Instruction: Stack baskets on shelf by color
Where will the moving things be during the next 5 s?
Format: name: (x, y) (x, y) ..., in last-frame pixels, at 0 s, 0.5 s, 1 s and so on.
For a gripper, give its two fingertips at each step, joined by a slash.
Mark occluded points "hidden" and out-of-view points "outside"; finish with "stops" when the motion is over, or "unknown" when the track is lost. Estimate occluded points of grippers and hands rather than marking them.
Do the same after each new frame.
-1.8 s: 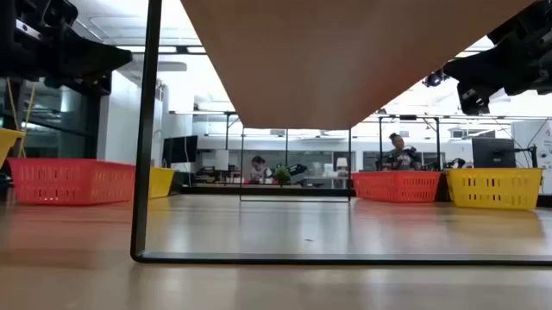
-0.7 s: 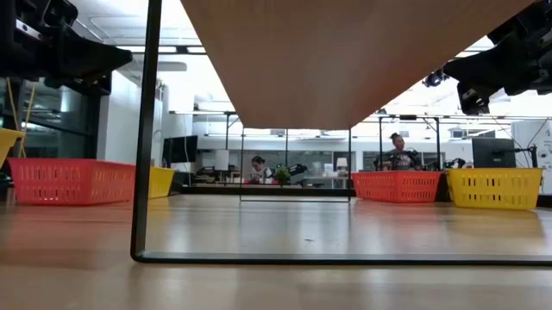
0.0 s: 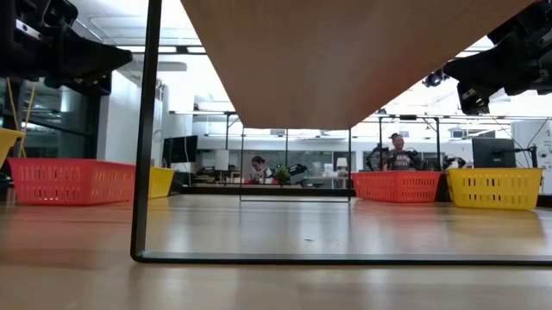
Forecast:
yellow plastic basket: (142, 183) (142, 183) (142, 183) (142, 183) (142, 183) (142, 183) (142, 183) (145, 163) (149, 131) (165, 79) hidden
left gripper: (133, 59)/(131, 53) (133, 59)/(131, 53) (125, 9)/(124, 5) (129, 48)/(134, 39) (124, 91)/(138, 81) (94, 142)/(118, 146) (96, 162)/(110, 164) (101, 150)/(111, 150) (109, 116)/(118, 117) (129, 73)/(135, 70) (175, 44)/(179, 38)

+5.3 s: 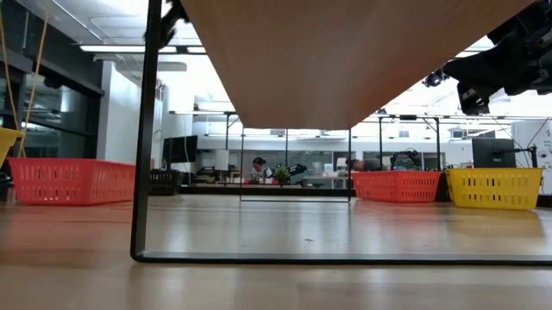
left gripper: (207, 38)/(210, 33) (235, 59)/(237, 53) (238, 66)/(241, 60) (239, 67)/(246, 57) (237, 29)/(249, 17) outside outside outside outside outside outside
right gripper: (443, 67)/(443, 71) (443, 67)/(443, 71) (443, 67)/(443, 71) (443, 67)/(443, 71) (443, 67)/(443, 71) (446, 45)/(446, 50) (448, 17)/(448, 22) outside (379, 62)/(381, 66) (361, 88)/(363, 92) (354, 97)/(356, 101)

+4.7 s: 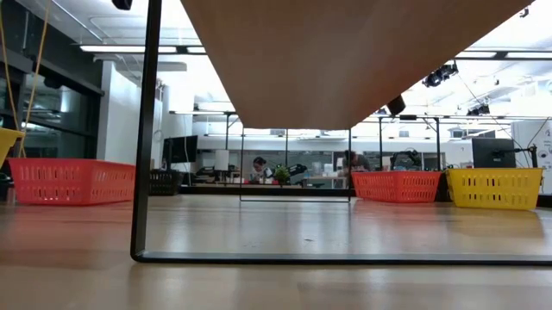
yellow plastic basket: (494, 188) (494, 188) (494, 188) (494, 188) (494, 188) (490, 174) (483, 150) (476, 126) hidden hidden hidden
right gripper: (357, 95)/(359, 99) (352, 98)/(354, 102) (395, 68)/(398, 72) (437, 85)/(442, 89) (479, 132)/(485, 137) (488, 143)/(494, 147) (476, 128)/(480, 132) (464, 113)/(467, 116) outside outside outside

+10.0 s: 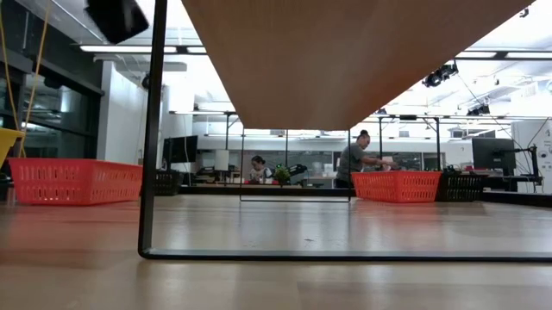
yellow plastic basket: (3, 153) (3, 153) (3, 153) (12, 177) (12, 177) (12, 177) (19, 129) (74, 46) hidden hidden hidden
left gripper: outside outside outside outside (19, 110)/(28, 108) (13, 159)/(24, 157) (13, 125)/(20, 125) outside outside (229, 34)/(233, 30) (231, 44)/(235, 39)

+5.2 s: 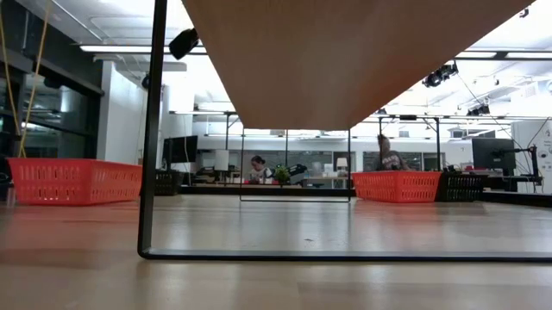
red plastic basket: (396, 186) (396, 186) (396, 186) (396, 186) (396, 186) (396, 186) (396, 186) (396, 186) (394, 171) (383, 97) hidden
left gripper: (233, 50)/(237, 45) (233, 52)/(240, 44) (233, 53)/(241, 43) outside outside outside outside outside (169, 10)/(167, 5) stops
right gripper: outside outside outside outside (414, 73)/(447, 85) (431, 136)/(463, 143) (413, 168)/(440, 177) (411, 183)/(433, 192) (411, 175)/(424, 182) (402, 104)/(408, 109) outside

